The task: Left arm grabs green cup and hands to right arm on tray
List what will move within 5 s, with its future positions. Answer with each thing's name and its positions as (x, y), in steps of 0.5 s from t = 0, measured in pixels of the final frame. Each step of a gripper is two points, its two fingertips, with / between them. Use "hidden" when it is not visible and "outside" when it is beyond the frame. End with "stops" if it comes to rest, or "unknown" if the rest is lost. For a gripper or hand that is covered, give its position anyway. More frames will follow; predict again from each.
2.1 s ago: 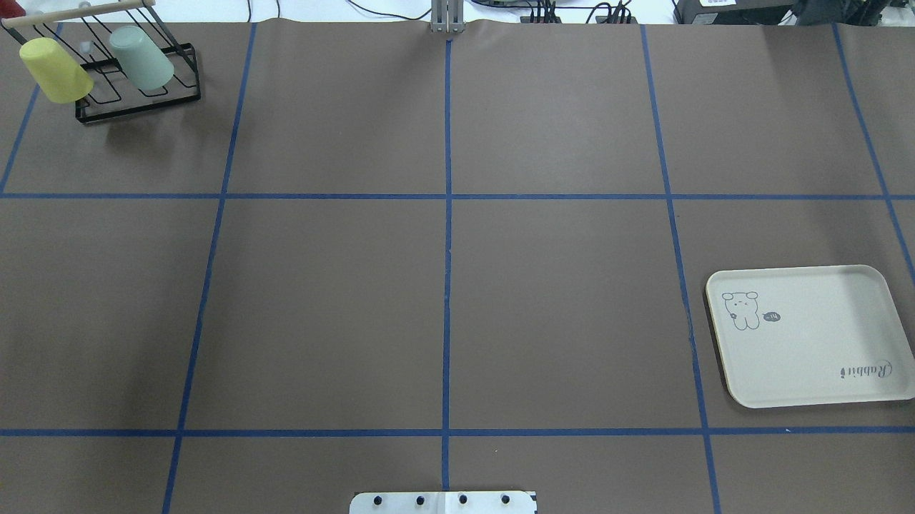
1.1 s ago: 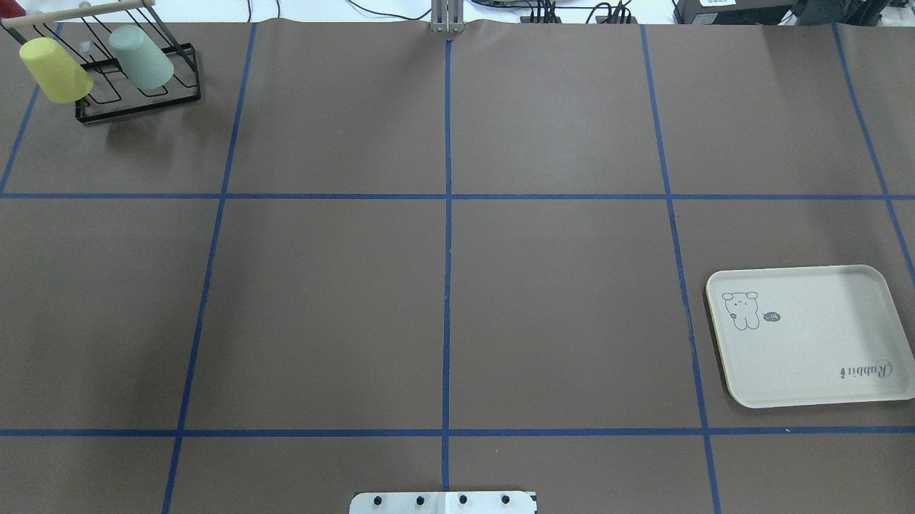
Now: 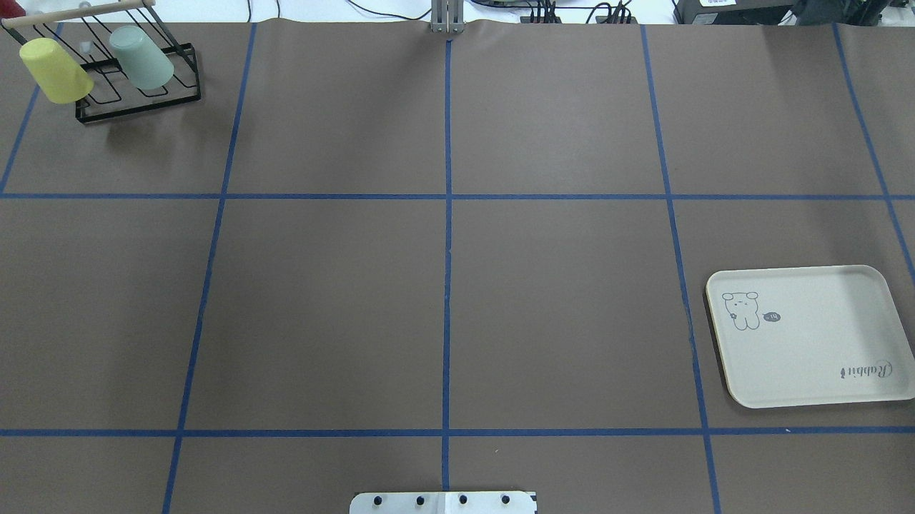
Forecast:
robot's left gripper: outside outside/(44, 76) (41, 80)/(104, 69) (94, 67)/(152, 55) (96, 64)/(153, 53) (103, 55)/(159, 45) stops

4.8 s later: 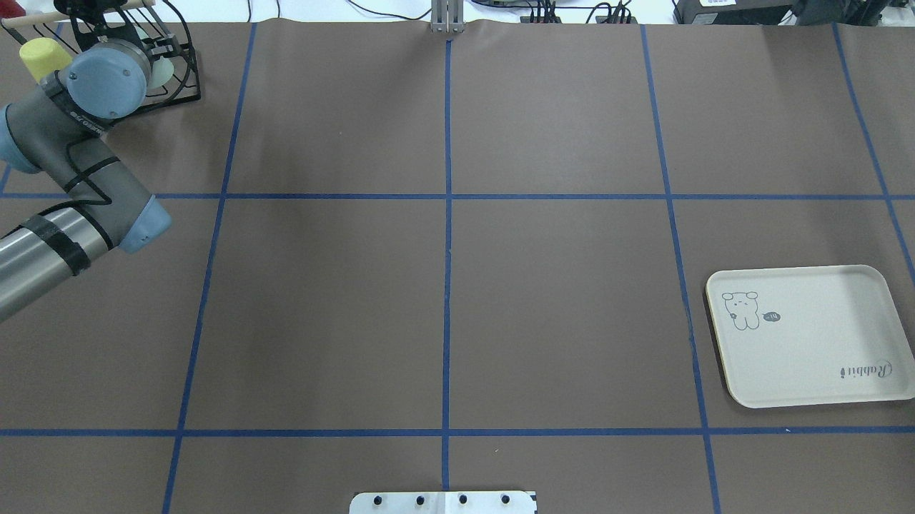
pale green cup: (142, 57) (138, 54) (135, 44) (123, 33) (111, 21) (102, 7) (129, 6) (203, 24) (303, 53) (380, 67) (414, 85)
robot's left gripper: (107, 53)/(161, 43) (112, 47)/(151, 40) (109, 32)/(148, 24) (97, 20)/(137, 12) (73, 10)/(115, 1) outside outside (176, 26)/outside (288, 79)/(303, 36) (365, 90)/(372, 34) (405, 119)/(407, 58)
robot's right gripper: outside outside outside outside outside outside (901, 116)/outside (802, 91)/(843, 105) (692, 73)/(721, 106) (623, 77)/(641, 114) (575, 91)/(588, 129)

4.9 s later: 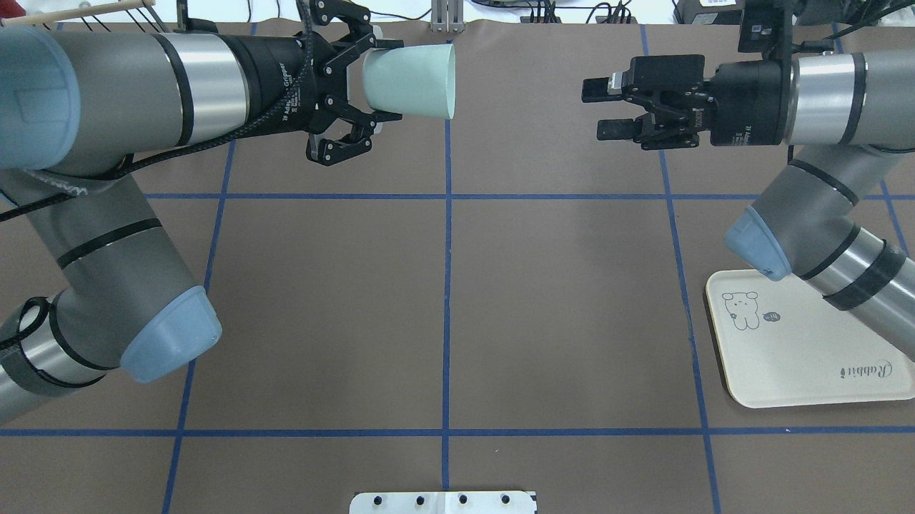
pale green cup: (410, 81) (429, 102) (449, 108) (465, 113) (467, 118) (467, 120) (470, 126) (477, 137) (482, 143) stops
robot's left gripper: (399, 112)/(401, 51) (418, 134)/(419, 74) (433, 132)/(434, 73) (453, 144)/(455, 86) (452, 148)/(455, 90) (453, 149)/(456, 91) (456, 155)/(459, 98) (463, 166)/(466, 109) (468, 173)/(472, 117) stops
robot's right gripper: (582, 93)/(595, 129) (552, 79)/(563, 123) (521, 100)/(532, 142) (508, 114)/(520, 154) (510, 114)/(521, 152) (514, 102)/(525, 142) (514, 88)/(523, 130) (514, 84)/(523, 126) (512, 86)/(521, 126) (507, 92)/(516, 127) (506, 95)/(514, 127)

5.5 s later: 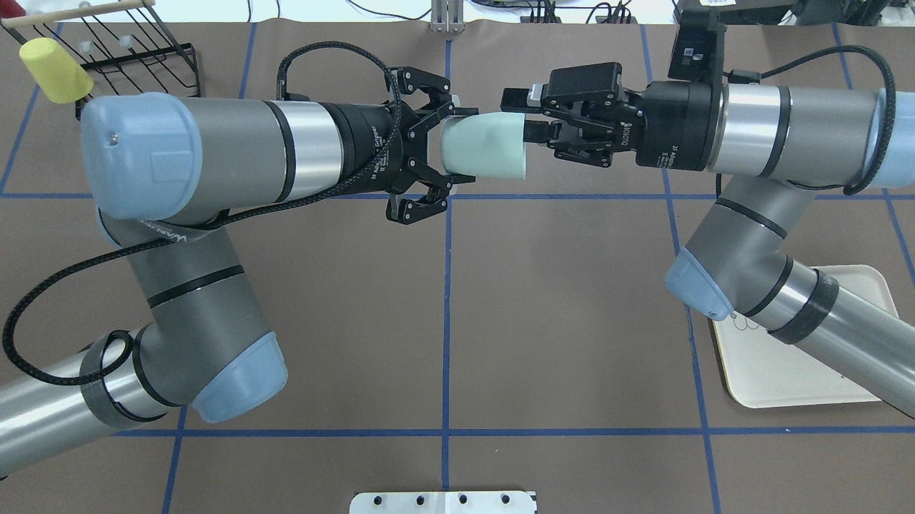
pale green cup: (485, 146) (485, 146) (485, 146) (485, 148) (485, 150) (485, 150) (485, 151) (487, 149) (501, 140) (535, 120) (604, 98)
robot's left gripper: (471, 174)/(474, 117) (471, 175)/(474, 117) (471, 175)/(474, 118) (470, 176)/(473, 120) (471, 179)/(474, 122) (471, 179)/(474, 122) (471, 179)/(474, 123) (464, 190)/(469, 111) (461, 191)/(466, 112) (456, 185)/(461, 105) (435, 176)/(454, 102)
robot's right gripper: (503, 101)/(510, 129) (500, 109)/(505, 127) (501, 113)/(505, 129) (502, 118)/(506, 133) (501, 118)/(505, 133) (500, 124)/(502, 132) (500, 126)/(502, 131) (501, 128)/(502, 130) (505, 128)/(505, 130) (541, 109)/(542, 110) (603, 80)/(604, 81)

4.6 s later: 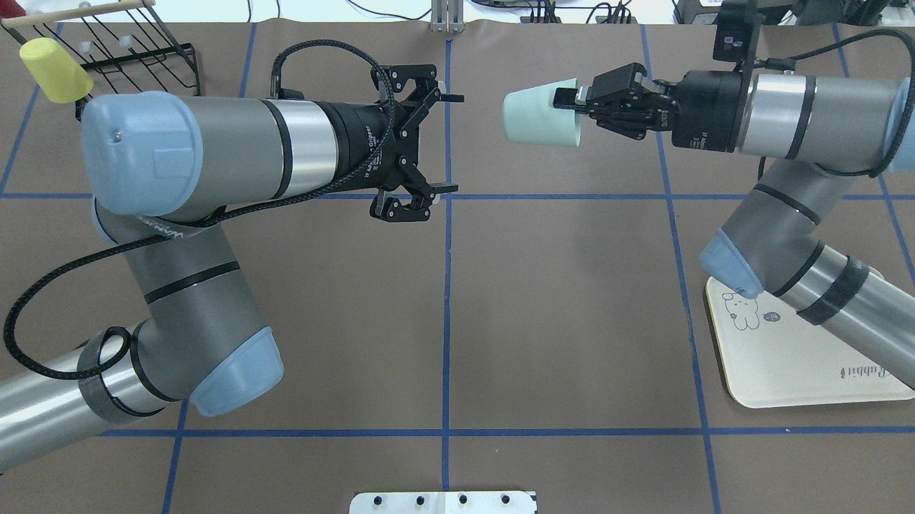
pale green cup: (543, 114) (626, 92) (709, 72) (774, 110) (831, 182) (856, 247) (855, 290) (847, 303) (841, 315) stops
robot's left gripper: (453, 183)/(460, 104) (422, 171)/(446, 101) (355, 134)/(396, 85) (303, 98)/(351, 57) (240, 95)/(292, 65) (175, 99)/(232, 80) (165, 101)/(222, 83) (164, 101)/(221, 83) (164, 102)/(221, 84) (163, 102)/(220, 84) (121, 102)/(183, 97)
robot's right gripper: (557, 98)/(558, 100) (622, 72)/(623, 73) (704, 70)/(706, 70) (766, 112)/(768, 112) (824, 194)/(826, 193) (843, 261)/(844, 260) (840, 299)/(841, 298) (828, 315)/(829, 314) (820, 324)/(825, 319) (812, 327)/(844, 302) (831, 306)/(874, 279)

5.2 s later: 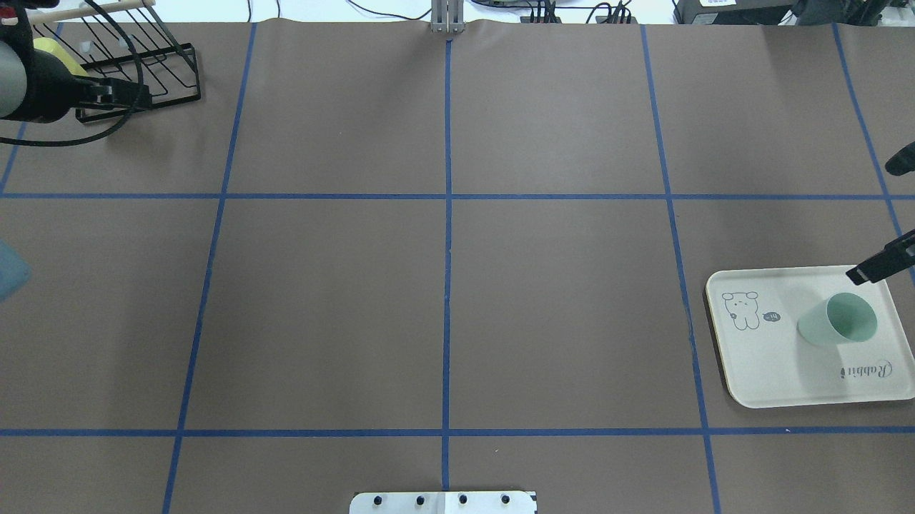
robot's left gripper: (79, 100)/(145, 104) outside/(12, 124) outside outside outside stops
robot's right gripper: (851, 280)/(894, 253) outside outside outside outside outside outside outside stops

